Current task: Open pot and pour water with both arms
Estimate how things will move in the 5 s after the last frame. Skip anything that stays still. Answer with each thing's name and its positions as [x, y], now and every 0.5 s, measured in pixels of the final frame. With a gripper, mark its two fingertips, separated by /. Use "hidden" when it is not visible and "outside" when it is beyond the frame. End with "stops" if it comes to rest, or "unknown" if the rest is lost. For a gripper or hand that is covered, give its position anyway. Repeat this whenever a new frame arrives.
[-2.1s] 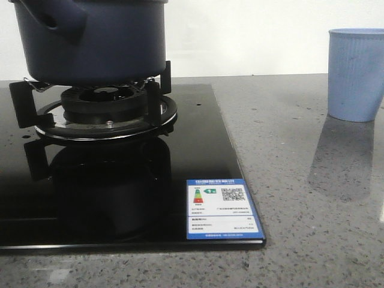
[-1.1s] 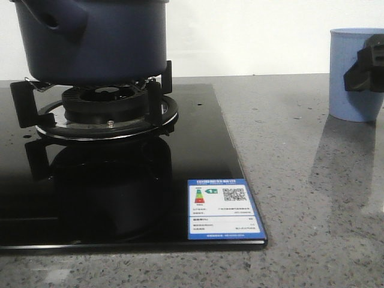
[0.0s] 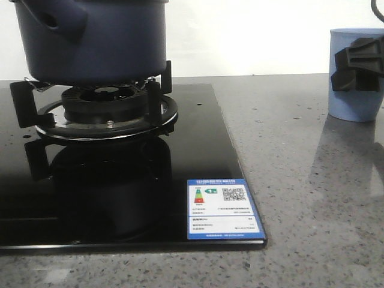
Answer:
light blue ribbed cup: [358, 74] [312, 44] [266, 13] hidden hidden hidden hidden hidden hidden hidden hidden

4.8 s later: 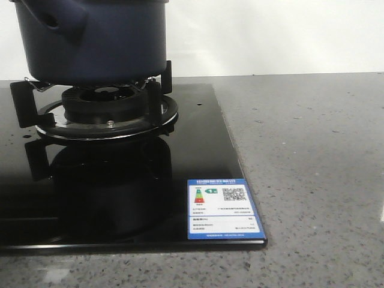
light blue ribbed cup: hidden hidden [372, 7] [356, 29] [331, 64] [331, 65] [335, 70] stops
right black gripper: outside outside [365, 2]/[370, 0] [343, 29]/[349, 25] [308, 73]/[316, 65] [307, 76]/[315, 68] [309, 77]/[318, 68] [335, 78]/[343, 69] [376, 79]/[383, 70] outside outside

